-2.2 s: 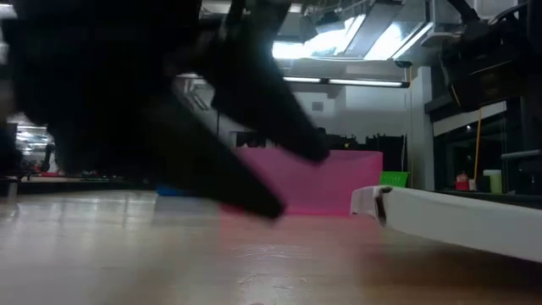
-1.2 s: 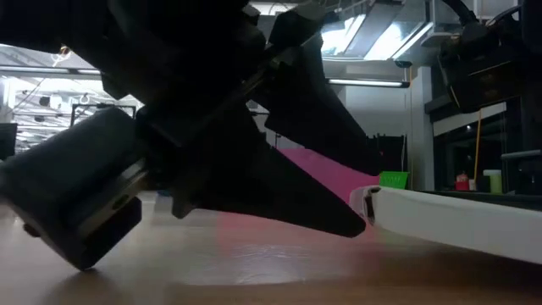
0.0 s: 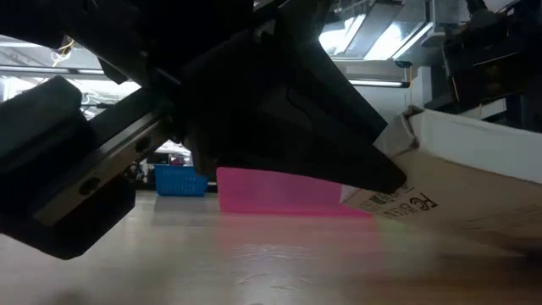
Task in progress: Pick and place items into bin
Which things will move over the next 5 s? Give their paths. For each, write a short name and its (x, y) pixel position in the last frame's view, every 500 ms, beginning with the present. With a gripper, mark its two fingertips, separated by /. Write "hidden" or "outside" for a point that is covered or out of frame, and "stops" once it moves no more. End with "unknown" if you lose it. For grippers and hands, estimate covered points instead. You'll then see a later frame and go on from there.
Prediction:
flat white and brown cardboard box: (464, 180) (454, 144) (430, 78) (383, 18) (347, 3) hidden hidden hidden hidden hidden hidden
robot's left gripper: (404, 169)/(401, 176) (379, 151)/(377, 157) (362, 65)/(360, 69) outside outside outside outside outside outside outside outside
robot's right gripper: outside outside outside (491, 56)/(491, 56) outside outside outside outside outside outside outside

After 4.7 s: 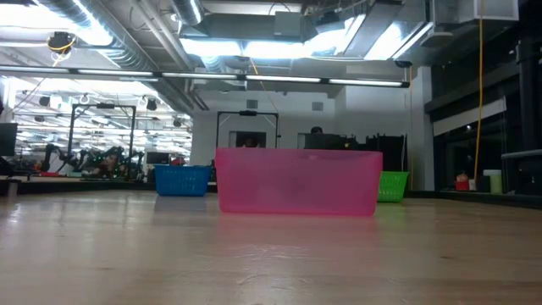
flat white and brown cardboard box: hidden hidden hidden (348, 58) (353, 84) (372, 121) (372, 145) (371, 151) (369, 154) (370, 157) (372, 166)
robot's left gripper: outside outside (213, 14)/(208, 13) (231, 36)/(231, 36) (250, 70)/(250, 70) (245, 91)/(245, 91) stops
robot's right gripper: outside outside (363, 8)/(363, 8) (375, 51)/(375, 51) (372, 74)/(372, 74) (396, 106)/(396, 106) (389, 127)/(389, 127) (384, 133)/(384, 133) (381, 136)/(381, 136) (381, 138)/(381, 138) (385, 153)/(385, 153)

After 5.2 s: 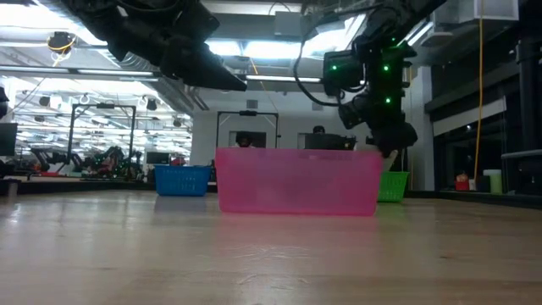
flat white and brown cardboard box: (373, 170) (372, 172) (372, 177) (372, 182) (372, 187) stops
robot's left gripper: (246, 89)/(246, 89) (246, 89)/(246, 89) (246, 89)/(246, 89) (246, 89)/(245, 89) (246, 90)/(246, 90) (234, 57)/(234, 57) (189, 60)/(189, 60) (167, 67)/(167, 67) (165, 91)/(165, 91) (161, 87)/(161, 87) (157, 87)/(157, 87)
robot's right gripper: (383, 155)/(383, 155) (380, 157)/(379, 154) (383, 163)/(381, 156) (374, 145)/(373, 140) (367, 78)/(367, 78) (360, 110)/(360, 110) (325, 84)/(325, 84) (326, 76)/(326, 76) (352, 66)/(352, 66) (391, 70)/(391, 70) (406, 77)/(406, 77)

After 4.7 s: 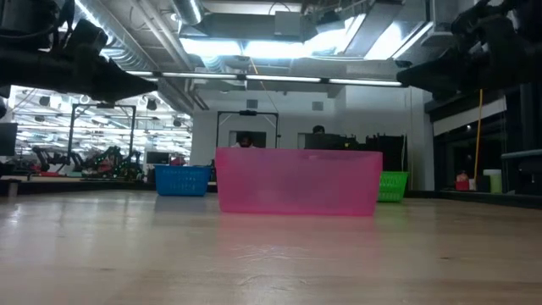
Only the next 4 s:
robot's right gripper: (396, 74)/(396, 74) (412, 78)/(412, 78) (415, 78)/(415, 78) (414, 69)/(414, 69) (419, 80)/(419, 80) (451, 60)/(451, 60) stops

